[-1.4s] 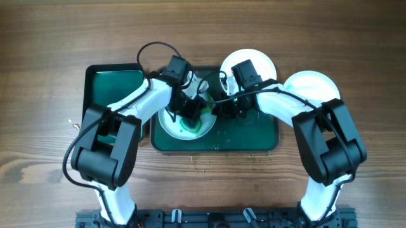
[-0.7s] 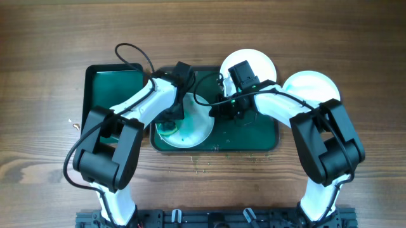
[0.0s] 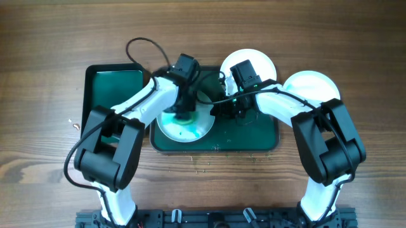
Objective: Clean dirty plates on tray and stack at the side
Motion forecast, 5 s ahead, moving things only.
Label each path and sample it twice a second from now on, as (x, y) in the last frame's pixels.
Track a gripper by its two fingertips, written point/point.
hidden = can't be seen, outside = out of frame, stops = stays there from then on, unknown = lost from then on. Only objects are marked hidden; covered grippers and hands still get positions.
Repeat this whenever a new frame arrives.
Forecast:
green sponge: (185, 115) (176, 109) (167, 103) (162, 100) (162, 100) (162, 101) (162, 101) (162, 101) (164, 102) (178, 103) (182, 104)
white plate: (186, 117) (201, 105) (217, 93) (231, 82) (229, 84) (205, 106) (190, 120) (190, 120) (190, 108) (193, 101) (194, 100)
robot's left gripper: (182, 108)/(182, 108) (158, 94)/(158, 94) (160, 89)/(160, 89) (160, 89)/(160, 89) (160, 90)/(160, 90) (160, 90)/(160, 90) (160, 90)/(160, 90) (160, 90)/(160, 90) (161, 90)/(162, 90) (176, 99)/(177, 99) (186, 89)/(186, 89)
robot's right gripper: (212, 113)/(212, 113) (221, 113)/(221, 113) (259, 95)/(259, 95) (258, 90)/(258, 90) (257, 87)/(257, 87) (226, 110)/(227, 110) (217, 110)/(230, 108) (208, 101)/(217, 98) (216, 105)/(216, 105) (221, 105)/(221, 106) (221, 105)/(221, 106)

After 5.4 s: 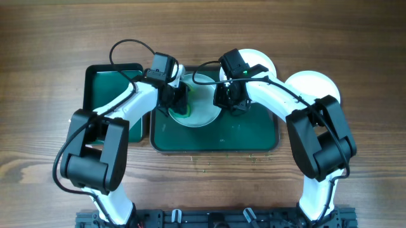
green sponge: (182, 104) (183, 101) (176, 108) (167, 105) (162, 97) stops
white plate: (194, 100) (194, 100) (194, 100) (206, 103) (224, 103) (239, 92) (249, 83) (268, 76) (287, 69) (303, 66) (306, 78)
robot's left gripper: (184, 100)/(184, 100) (182, 94)/(182, 94) (195, 106)/(195, 106) (159, 84)/(159, 84) stops
robot's right gripper: (221, 105)/(221, 105) (221, 105)/(221, 105) (221, 105)/(221, 105) (226, 107)/(227, 107) (249, 102)/(250, 102) (260, 96)/(261, 96) (268, 86)/(269, 86) (244, 97)/(244, 97) (267, 83)/(268, 83) (344, 80)/(344, 80) (338, 107)/(340, 110)

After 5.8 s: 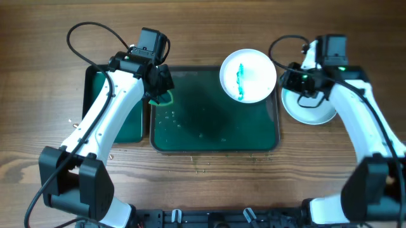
green sponge: (162, 97) (162, 97) (162, 97) (162, 97) (162, 97) (180, 106) (187, 120) (197, 122) (185, 120) (198, 110) (178, 118)
white plate: (248, 76) (245, 79) (233, 94) (222, 109) (218, 110) (200, 115) (199, 113) (197, 113) (197, 112) (199, 110) (195, 115)
robot's left gripper: (159, 87)/(159, 87) (159, 87)/(159, 87) (159, 87)/(159, 87) (159, 87)/(159, 87) (159, 87)/(159, 87) (178, 96)/(178, 96) (189, 113)/(189, 113) (201, 111)/(201, 111) (184, 113)/(184, 113) (197, 101)/(197, 101) (176, 113)/(176, 113)
robot's right gripper: (279, 79)/(289, 84) (266, 96)/(270, 98) (249, 116)/(253, 117) (237, 104)/(252, 101) (242, 102)/(242, 102) (226, 114)/(226, 114) (224, 113)/(224, 113) (224, 113)/(224, 113) (224, 113)/(224, 113) (225, 112)/(225, 112) (221, 114)/(221, 114)

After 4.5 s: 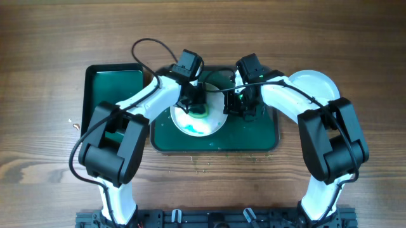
green sponge: (198, 110) (178, 118) (205, 122) (189, 113) (195, 123) (204, 117) (183, 110) (178, 110) (173, 111) stops
white plate: (199, 110) (195, 115) (197, 112) (197, 110) (197, 113) (197, 111) (198, 109) (212, 101) (225, 92) (237, 86) (246, 82)
robot's left gripper: (197, 101)/(197, 101) (176, 113)/(176, 113) (210, 116)/(210, 116) (177, 106)/(177, 106) (206, 125)/(206, 125) (210, 104)/(210, 104) (173, 105)/(173, 105) (169, 105)/(169, 105) (167, 101)/(167, 101) stops
robot's right gripper: (225, 112)/(225, 112) (221, 114)/(221, 114) (223, 113)/(223, 113) (222, 113)/(223, 113) (223, 114)/(223, 114) (223, 113)/(224, 113) (222, 113)/(222, 113) (226, 115)/(227, 115) (257, 98)/(258, 98) (262, 95)/(263, 95) (270, 89)/(270, 89)

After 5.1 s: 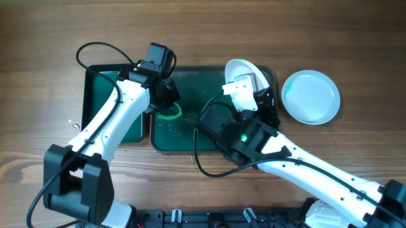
green sponge: (169, 111) (169, 111) (169, 111) (158, 112) (146, 112) (130, 110) (121, 109) (112, 107) (105, 106) stops
white plate: (247, 82) (245, 84) (260, 85) (278, 89) (296, 94) (311, 98) stops
robot's left gripper: (167, 101)/(167, 101) (167, 101)/(167, 101) (167, 101)/(167, 101) (167, 102)/(167, 102) (164, 106)/(164, 106) (125, 97)/(126, 97) (99, 105)/(128, 103) (112, 85)/(146, 87) (117, 85)/(150, 88) stops
robot's right gripper: (270, 89)/(270, 89) (261, 91)/(261, 91) (298, 88)/(298, 88) (340, 100)/(340, 101) (328, 109)/(339, 117) (296, 93)/(311, 98) (291, 99)/(305, 103) (301, 102)/(318, 106) (304, 113)/(341, 119) (304, 105)/(342, 109) (296, 108)/(333, 105)

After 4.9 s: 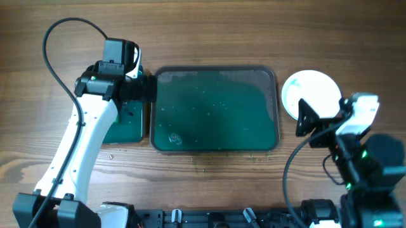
robot's left gripper: (117, 85)/(151, 88) (117, 85)/(151, 88) (117, 85)/(151, 88) (117, 85)/(151, 88) (117, 85)/(151, 88) (96, 99)/(135, 100) (94, 107)/(132, 107) (102, 117)/(137, 118) (106, 121)/(141, 121) stops
robot's right gripper: (301, 101)/(339, 100) (279, 121)/(313, 112) (279, 120)/(314, 110) (277, 123)/(310, 113) stops

